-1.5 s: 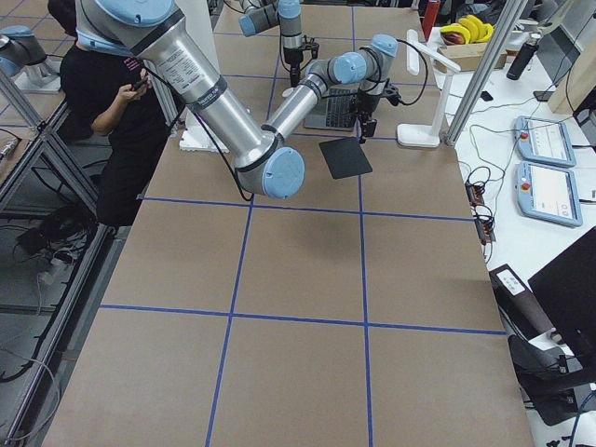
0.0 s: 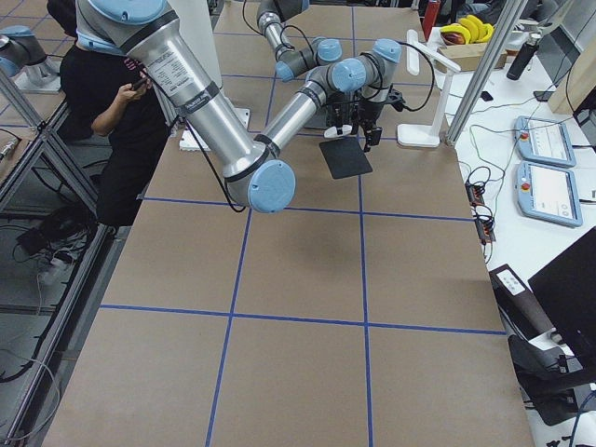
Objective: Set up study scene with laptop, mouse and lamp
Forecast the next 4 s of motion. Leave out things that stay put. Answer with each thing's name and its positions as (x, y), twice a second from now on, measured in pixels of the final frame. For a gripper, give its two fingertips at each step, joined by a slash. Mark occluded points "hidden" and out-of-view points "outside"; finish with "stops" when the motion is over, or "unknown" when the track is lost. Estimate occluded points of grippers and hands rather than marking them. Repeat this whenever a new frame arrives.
white computer mouse: (338, 131) (340, 137) (343, 142) (345, 146) (345, 146) (345, 146) hidden hidden hidden
robot's left gripper: (338, 127)/(339, 134) (341, 130)/(342, 137) (343, 128)/(345, 136) (343, 124)/(346, 136) (328, 108)/(329, 120) (319, 66)/(315, 78) (332, 30)/(326, 40) outside/(343, 8) outside/(345, 1)
robot's right gripper: (354, 136)/(366, 152) (357, 142)/(370, 158) (358, 145)/(371, 161) (358, 144)/(372, 161) (357, 145)/(371, 162) (364, 161)/(377, 180) (364, 202)/(373, 225) (354, 215)/(359, 241) (338, 245)/(341, 273)

